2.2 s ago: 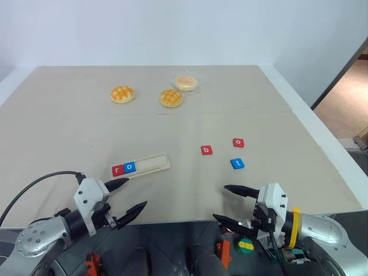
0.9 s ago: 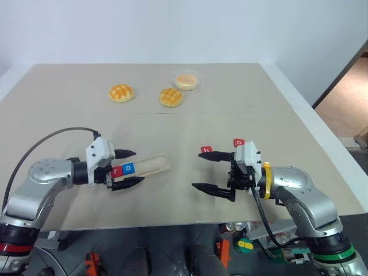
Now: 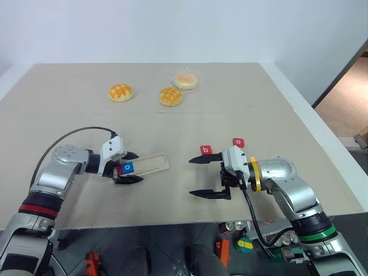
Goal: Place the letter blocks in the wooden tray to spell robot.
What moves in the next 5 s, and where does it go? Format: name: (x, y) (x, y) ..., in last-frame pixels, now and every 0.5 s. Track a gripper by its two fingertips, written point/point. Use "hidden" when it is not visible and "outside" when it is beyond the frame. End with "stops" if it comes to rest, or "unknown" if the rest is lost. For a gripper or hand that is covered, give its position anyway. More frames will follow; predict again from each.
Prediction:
wooden tray: (139, 167) (138, 167) (137, 166) (141, 166) (159, 169) (178, 172) stops
red letter r block: (116, 171) (115, 170) (114, 170) (118, 169) (137, 170) (155, 171) stops
blue letter o block: (127, 168) (126, 168) (125, 167) (129, 167) (148, 168) (166, 171) stops
left gripper: (139, 157)/(144, 179) (138, 157)/(143, 178) (137, 157)/(142, 176) (141, 156)/(146, 175) (160, 159)/(164, 179) (178, 162)/(181, 183) (179, 161)/(182, 182) (175, 157)/(180, 180) (169, 153)/(180, 173) (166, 150)/(181, 170) (167, 150)/(182, 171)
right gripper: (189, 162)/(189, 192) (188, 162)/(189, 192) (188, 162)/(189, 192) (188, 161)/(189, 192) (192, 160)/(191, 190) (197, 158)/(195, 187) (200, 155)/(196, 183) (202, 148)/(197, 174) (204, 143)/(199, 165) (206, 138)/(201, 158) (207, 138)/(201, 157)

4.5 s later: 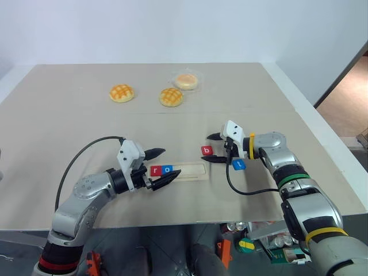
red letter b block: (207, 151) (207, 151) (206, 150) (205, 150) (205, 150) (205, 150) (205, 150) (205, 150) (205, 149) (196, 152) (183, 161)
left gripper: (166, 150)/(181, 170) (167, 150)/(182, 171) (166, 152)/(181, 171) (162, 155)/(177, 173) (164, 156)/(179, 175) (165, 157)/(181, 176) (166, 158)/(181, 177) (165, 159)/(181, 178) (165, 160)/(181, 179) (151, 155)/(167, 172) (139, 158)/(155, 177)
right gripper: (206, 138)/(201, 158) (207, 138)/(201, 157) (208, 138)/(201, 157) (206, 139)/(199, 157) (207, 137)/(199, 155) (206, 139)/(199, 158) (204, 143)/(200, 162) (205, 143)/(200, 159) (206, 143)/(201, 153) (196, 147)/(192, 157) (182, 155)/(180, 167)

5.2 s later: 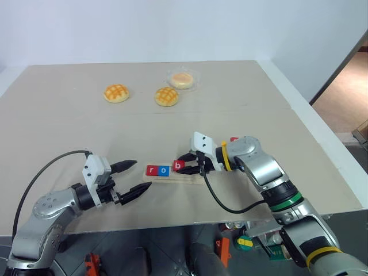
red letter b block: (178, 166) (175, 169) stops
red letter o block: (236, 141) (236, 141) (236, 141) (235, 141) hidden (233, 141) (236, 141) (234, 141) (226, 149) (217, 159) (212, 167)
left gripper: (137, 162)/(152, 182) (136, 163)/(151, 183) (138, 164)/(153, 184) (139, 163)/(154, 184) (143, 165)/(156, 188) (158, 166)/(167, 195) (163, 165)/(172, 194) (163, 165)/(172, 195) (164, 170)/(173, 199) (165, 174)/(173, 204) (163, 177)/(171, 206)
right gripper: (177, 159)/(175, 171) (173, 163)/(171, 175) (174, 164)/(173, 176) (172, 161)/(170, 183) (185, 136)/(177, 155) (236, 118)/(219, 128) (242, 132)/(226, 138) (239, 138)/(227, 142) (231, 147)/(221, 150) (222, 157)/(212, 161) (220, 160)/(207, 164)

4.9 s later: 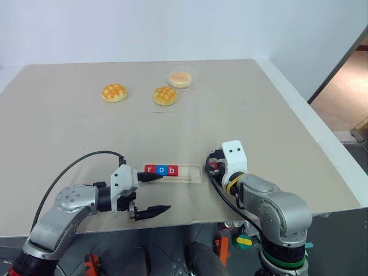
red letter o block: (212, 167) (212, 168) (212, 168) (212, 168) (212, 168) (213, 171) (210, 166) (198, 167) (188, 171) (185, 170) (184, 171)
left gripper: (163, 177)/(171, 206) (163, 177)/(171, 206) (167, 171)/(175, 201) (165, 172)/(174, 202) (164, 173)/(173, 203) (164, 172)/(173, 201) (161, 166)/(172, 193) (156, 162)/(170, 185) (155, 161)/(169, 183) (154, 162)/(169, 184) (154, 164)/(169, 186)
right gripper: (218, 164)/(207, 168) (227, 141)/(206, 148) (212, 149)/(209, 170) (205, 158)/(208, 182) (207, 161)/(207, 185) (210, 165)/(208, 181) (209, 160)/(206, 171) (196, 160)/(194, 172) (186, 164)/(185, 176) (183, 163)/(181, 176) (181, 163)/(180, 179)

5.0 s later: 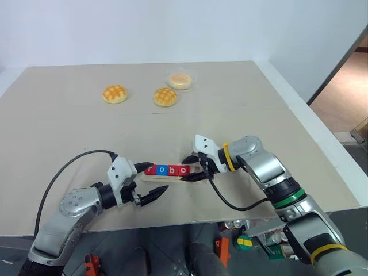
blue letter t block: hidden (235, 164) (233, 163) (233, 164) (224, 166) (213, 169) (213, 170) stops
left gripper: (154, 164)/(169, 186) (158, 164)/(171, 189) (164, 170)/(175, 200) (166, 167)/(177, 195) (168, 166)/(179, 194) (167, 169)/(179, 197) stops
right gripper: (181, 163)/(180, 179) (187, 136)/(179, 155) (244, 140)/(224, 148) (240, 153)/(225, 158) (230, 162)/(218, 166) (219, 164)/(204, 168) (220, 161)/(201, 168) (214, 156)/(205, 171) (209, 153)/(208, 175) (210, 156)/(210, 179) (210, 162)/(210, 181)

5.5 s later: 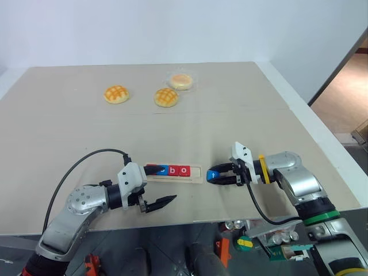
red letter r block: (151, 170) (152, 170) (151, 170) (150, 170) (151, 175) (152, 181) stops
blue letter t block: (213, 175) (204, 171) (198, 170) (195, 171) (194, 168) stops
left gripper: (165, 168)/(177, 195) (162, 166)/(174, 191) (159, 165)/(173, 189) (158, 166)/(172, 190) (158, 166)/(172, 190) (159, 166)/(172, 191) stops
right gripper: (209, 169)/(208, 181) (202, 165)/(199, 177) (194, 164)/(192, 176) (191, 164)/(189, 177) (191, 155)/(189, 172) (198, 148)/(194, 165) (204, 158)/(201, 163) (201, 165)/(200, 167) (199, 166)/(198, 168) (203, 167)/(202, 169) (205, 167)/(204, 169)

